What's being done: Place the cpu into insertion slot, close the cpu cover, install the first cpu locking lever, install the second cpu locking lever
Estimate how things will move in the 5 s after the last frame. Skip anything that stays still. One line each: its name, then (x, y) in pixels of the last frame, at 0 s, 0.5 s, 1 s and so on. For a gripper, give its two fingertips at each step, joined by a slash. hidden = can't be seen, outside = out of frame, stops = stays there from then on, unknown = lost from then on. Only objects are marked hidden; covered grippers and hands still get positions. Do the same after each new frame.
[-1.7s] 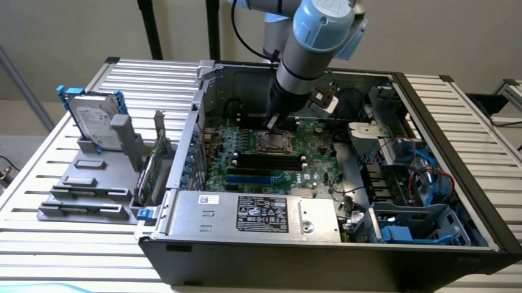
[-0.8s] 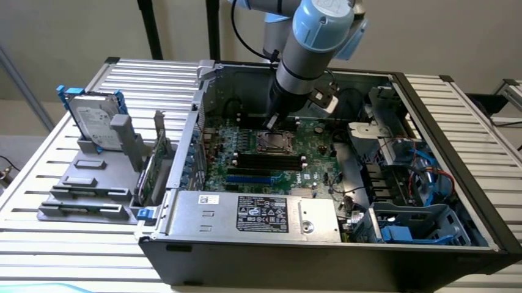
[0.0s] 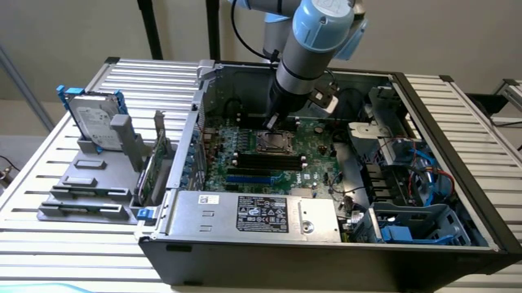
gripper: (273, 131)/(273, 131) (273, 132)/(273, 132) (274, 131)/(274, 131) (273, 131)/(274, 131) (272, 132)/(272, 132) (270, 133)/(270, 133) (268, 134)/(268, 134) (267, 135)/(267, 135) (266, 136)/(266, 136) (265, 140)/(265, 140) (261, 140)/(261, 140)

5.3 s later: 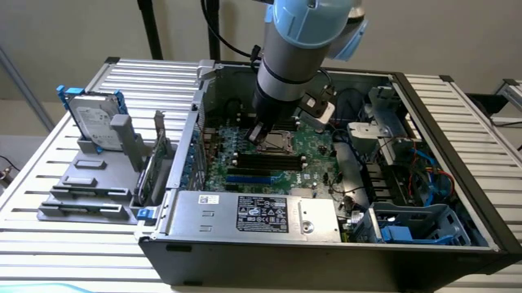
gripper: (260, 139)/(260, 139) (260, 139)/(260, 139) (259, 141)/(259, 141) (257, 142)/(257, 142) (255, 144)/(256, 144) (255, 146)/(255, 146) (254, 147)/(254, 147) stops

